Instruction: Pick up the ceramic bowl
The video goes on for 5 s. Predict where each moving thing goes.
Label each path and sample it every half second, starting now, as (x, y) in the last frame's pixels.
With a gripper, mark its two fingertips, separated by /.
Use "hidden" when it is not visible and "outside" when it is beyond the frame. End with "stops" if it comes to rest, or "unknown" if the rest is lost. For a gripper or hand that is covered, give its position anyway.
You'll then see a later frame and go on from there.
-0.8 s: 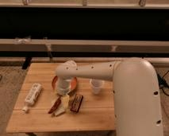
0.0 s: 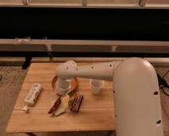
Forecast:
orange ceramic bowl: (64, 84) (64, 84) (64, 84) (64, 84) (65, 84) (65, 84) (66, 84) (68, 85) (71, 82) (68, 80) (66, 79)
robot's right gripper: (64, 109)/(54, 95) (64, 109)/(54, 95) (64, 109)/(54, 95) (64, 109)/(55, 95) (72, 107)/(66, 92) (75, 105)/(69, 90) (75, 103)/(71, 89) (74, 96)/(73, 91) (73, 91)/(73, 90) (71, 87)/(71, 86) (69, 83)/(69, 82)

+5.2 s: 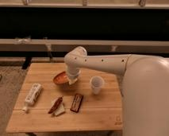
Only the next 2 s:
orange ceramic bowl: (65, 78) (65, 78) (65, 78) (63, 75) (61, 72)
robot's right gripper: (69, 83)/(69, 82) (69, 83)/(69, 82) (69, 83)/(69, 82) (69, 82)/(68, 81) (66, 75)/(65, 74)

